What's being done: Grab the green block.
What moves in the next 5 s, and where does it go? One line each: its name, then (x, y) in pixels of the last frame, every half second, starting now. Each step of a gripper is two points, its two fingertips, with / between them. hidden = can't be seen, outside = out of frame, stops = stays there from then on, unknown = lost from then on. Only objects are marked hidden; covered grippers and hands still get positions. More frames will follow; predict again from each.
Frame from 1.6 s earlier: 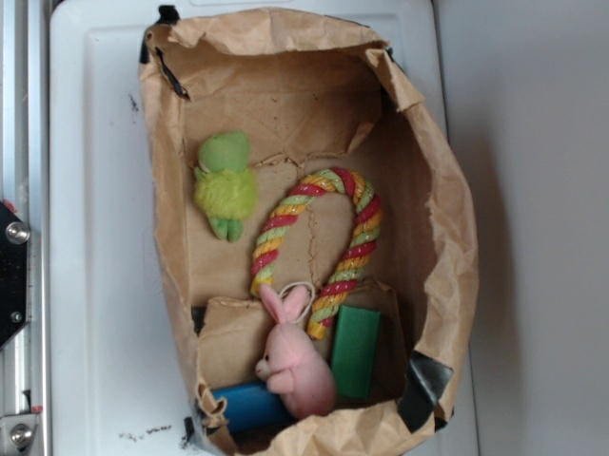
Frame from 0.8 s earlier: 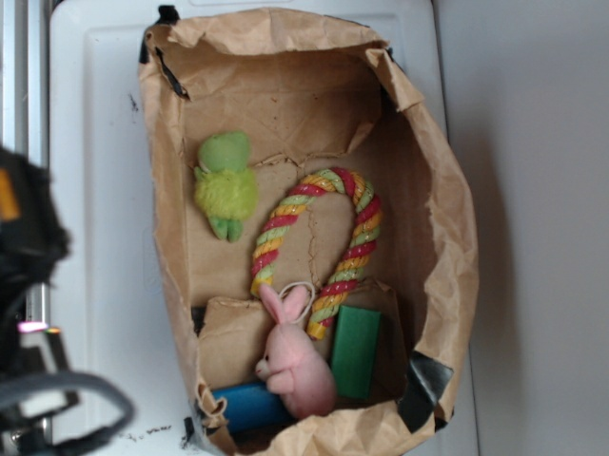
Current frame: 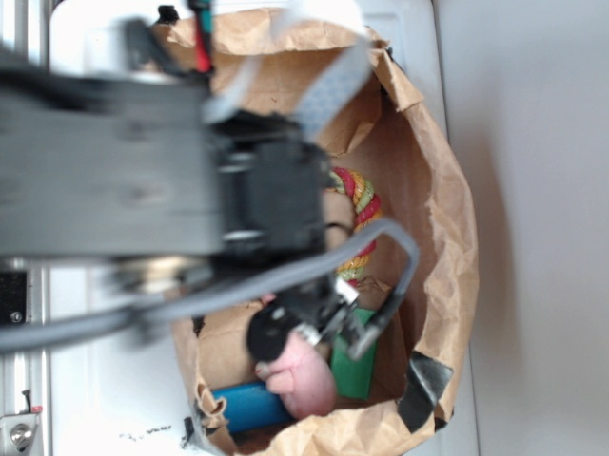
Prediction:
black robot gripper: (257, 228)/(314, 233) (284, 264)/(353, 268) (302, 303)/(377, 310) (308, 347)/(380, 360) (309, 356)/(381, 370) (298, 347)/(370, 360) (290, 333)/(366, 342) (321, 339)/(395, 349) (314, 348)/(385, 361) (320, 334)/(391, 344) (348, 311)/(418, 316)

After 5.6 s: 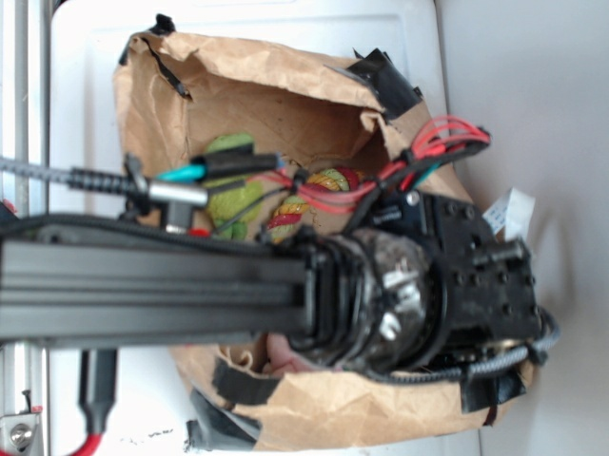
pink plush bunny: (296, 359) (296, 359) (296, 359) (296, 359) hidden hidden hidden (282, 361) (279, 363) hidden hidden
black robot gripper: (385, 285)/(452, 285) (353, 304)/(425, 305) (321, 322)/(398, 326) (296, 338)/(377, 344) (302, 342)/(381, 352) (308, 346)/(385, 359) (312, 351)/(388, 364) (320, 353)/(394, 366) (322, 353)/(395, 366) (318, 350)/(393, 362) (317, 349)/(393, 361)

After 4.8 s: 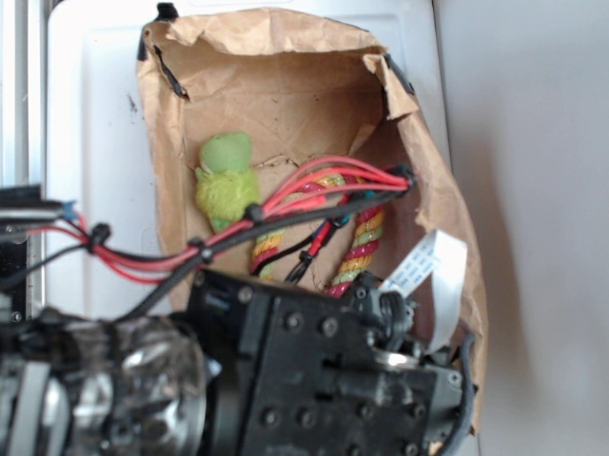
pink plush bunny: hidden (274, 359) (274, 359) (274, 359) (274, 361) (274, 365) (274, 374) (276, 377) (276, 377) hidden hidden
black robot gripper: (314, 347)/(390, 359) (320, 352)/(396, 365) (328, 353)/(402, 366) (324, 353)/(398, 363) (324, 350)/(395, 356) (325, 349)/(391, 353) (331, 359)/(386, 363) (338, 359)/(382, 363) (334, 354)/(375, 357) (328, 331)/(373, 334) (328, 298)/(377, 301)

